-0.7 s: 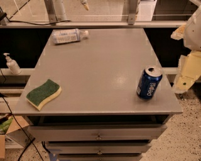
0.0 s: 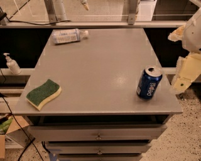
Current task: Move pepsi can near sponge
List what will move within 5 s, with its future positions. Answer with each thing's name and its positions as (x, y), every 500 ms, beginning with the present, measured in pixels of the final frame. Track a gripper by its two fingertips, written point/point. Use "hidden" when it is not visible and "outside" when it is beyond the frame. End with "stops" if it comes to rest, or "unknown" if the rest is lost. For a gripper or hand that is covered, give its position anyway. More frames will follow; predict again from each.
blue Pepsi can: (149, 83) (149, 83) (149, 83) (149, 83) (149, 82) (144, 75) (136, 72) (126, 71) (117, 69) (98, 77) (84, 84)
robot gripper: (174, 92)/(169, 38) (168, 93)/(165, 42) (163, 94)/(162, 46) (155, 94)/(157, 53) (145, 89)/(147, 69) (140, 80)/(143, 63) (133, 76)/(136, 60) (123, 75)/(126, 59) (114, 75)/(116, 58) (95, 83)/(97, 65) (81, 89)/(83, 71)

